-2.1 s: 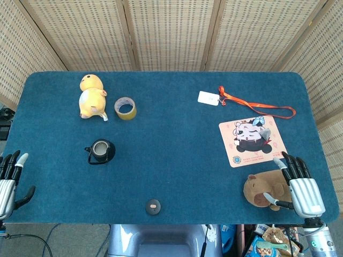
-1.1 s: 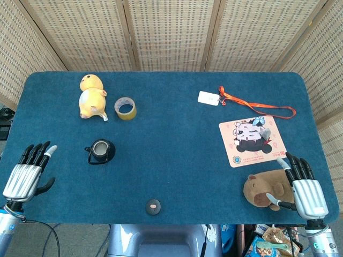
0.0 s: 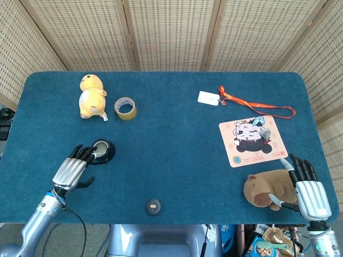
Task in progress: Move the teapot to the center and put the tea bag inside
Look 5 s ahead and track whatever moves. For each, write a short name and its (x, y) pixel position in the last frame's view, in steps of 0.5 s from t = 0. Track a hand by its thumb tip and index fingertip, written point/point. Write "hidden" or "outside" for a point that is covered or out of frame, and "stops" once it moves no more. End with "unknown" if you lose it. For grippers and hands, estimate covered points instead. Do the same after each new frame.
black teapot: (102, 151) (102, 151) (102, 151) (102, 151) (103, 152) (103, 152) (103, 154) (109, 156) (121, 157) (135, 156) (158, 159)
left robot hand: (93, 177)/(102, 150) (92, 175)/(98, 157) (95, 171)/(99, 158) (98, 168)/(101, 161) (99, 168)/(101, 161) (101, 168)/(102, 161) (102, 166)/(102, 160) (104, 161)/(105, 156) (113, 155)/(114, 150) (127, 151)/(129, 146) (151, 151)/(154, 146)

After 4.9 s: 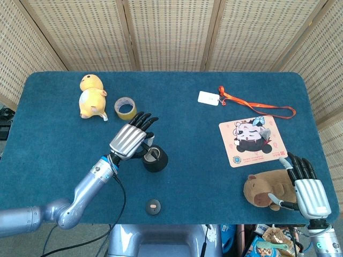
black teapot: (155, 158) (170, 162) (177, 168) (183, 177) stops
left robot hand: (147, 150)/(149, 145) (169, 154)/(172, 150) (180, 161)/(182, 158) (184, 167)/(189, 162) (186, 169)/(195, 159) (189, 172)/(206, 152) (185, 178)/(206, 155) (174, 171)/(196, 148) (148, 160)/(167, 133) (110, 156)/(118, 124) (61, 167)/(58, 132)
right robot hand: (269, 194)/(280, 158) (267, 194)/(278, 157) (267, 194)/(278, 158) (267, 194)/(278, 158) (267, 194)/(279, 159) (269, 194)/(280, 159) (269, 195)/(281, 159) (269, 194)/(280, 158) (268, 191)/(278, 155) (263, 185)/(271, 149) (258, 176)/(264, 140)

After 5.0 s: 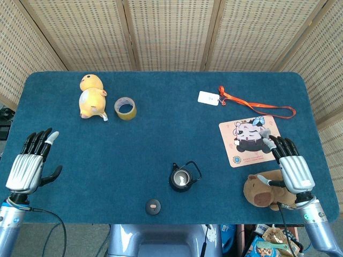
left robot hand: (61, 167)/(58, 132) (50, 173)/(46, 140) (51, 172)/(47, 138) (50, 173)/(47, 139) (51, 174)/(48, 140) (50, 175)/(47, 140) (49, 175)/(47, 141) stops
right robot hand: (258, 176)/(264, 140) (247, 164)/(248, 130) (238, 153)/(236, 131) (234, 147)/(233, 132) (234, 147)/(235, 137) (233, 147)/(235, 139) (235, 146)/(236, 139) (235, 145)/(237, 140) (235, 143)/(238, 140) stops

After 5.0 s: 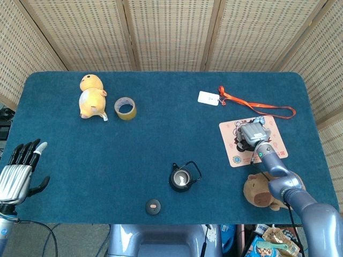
tea bag with string and tag: (265, 134) (265, 134) (265, 134) (261, 132) hidden (215, 154) (203, 162) (198, 165) (194, 173) (190, 174) (185, 178)
left robot hand: (49, 177)/(46, 143) (49, 177)/(46, 143) (49, 176)/(47, 142) (48, 175)/(44, 141) (46, 176)/(42, 142) (44, 176)/(40, 141) stops
right robot hand: (237, 143)/(239, 140) (241, 142)/(242, 140) (238, 141)/(240, 139) (229, 140)/(230, 137) (225, 139)/(226, 137) (219, 142)/(221, 140) (211, 149)/(213, 148) (204, 155)/(206, 154) (197, 162)/(200, 161) (191, 169)/(193, 167) (185, 172)/(188, 170)

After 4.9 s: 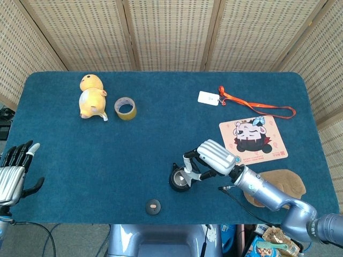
tea bag with string and tag: (186, 177) (180, 180) (184, 183) (183, 179) stops
left robot hand: (43, 178)/(39, 143) (42, 179)/(39, 145) (41, 180)/(36, 146) (40, 180)/(36, 147) (42, 180)/(37, 147) (42, 180)/(38, 147) (41, 180)/(37, 146) (40, 180)/(36, 145) (38, 178)/(34, 144) (36, 178)/(31, 143) (35, 179)/(29, 145)
right robot hand: (185, 171)/(188, 170) (182, 172)/(185, 171) (182, 173)/(185, 172) (181, 173)/(184, 171) (189, 179)/(191, 177) (196, 186)/(198, 184) (201, 194)/(200, 188) (203, 197)/(197, 186) (198, 188)/(191, 178) (193, 184)/(182, 173) (192, 188)/(183, 174)

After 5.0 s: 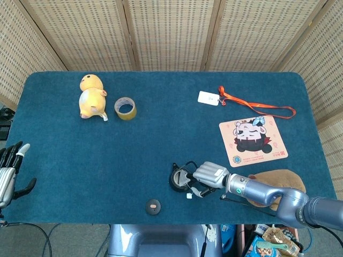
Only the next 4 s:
left robot hand: (35, 179)/(29, 145) (34, 179)/(28, 145) (33, 180)/(28, 146) (34, 180)/(28, 146) (34, 180)/(28, 146) (33, 179)/(26, 146) (31, 178)/(23, 144) (29, 178)/(20, 144) (29, 180)/(20, 146)
right robot hand: (192, 188)/(183, 174) (191, 189)/(184, 176) (189, 188)/(183, 176) (190, 191)/(184, 179) (190, 188)/(183, 176) (194, 176)/(185, 163) (209, 157)/(200, 141) (232, 149)/(230, 128) (246, 150)/(250, 127)

